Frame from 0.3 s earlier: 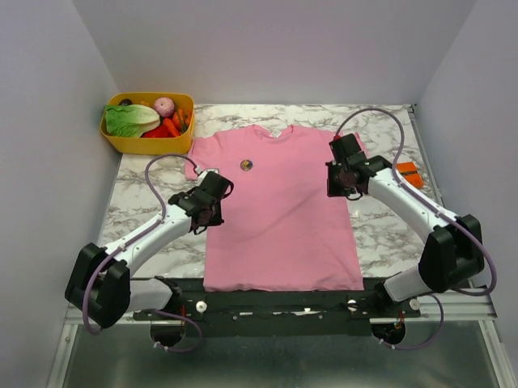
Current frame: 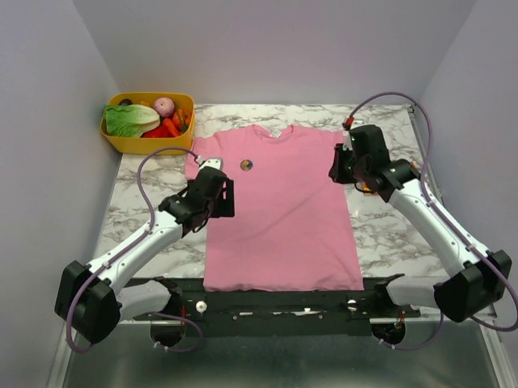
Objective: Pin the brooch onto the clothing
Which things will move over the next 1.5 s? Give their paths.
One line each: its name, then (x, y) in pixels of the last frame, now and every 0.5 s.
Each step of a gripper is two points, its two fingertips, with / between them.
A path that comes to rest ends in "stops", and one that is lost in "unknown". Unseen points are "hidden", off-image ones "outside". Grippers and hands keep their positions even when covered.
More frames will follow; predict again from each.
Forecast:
robot's left gripper: (208, 206)/(231, 207) (219, 177)/(244, 180) (210, 169)/(235, 172) (211, 169)/(236, 172)
robot's right gripper: (330, 173)/(334, 173) (325, 166)/(350, 157) (328, 163)/(352, 148) (324, 161)/(348, 146)

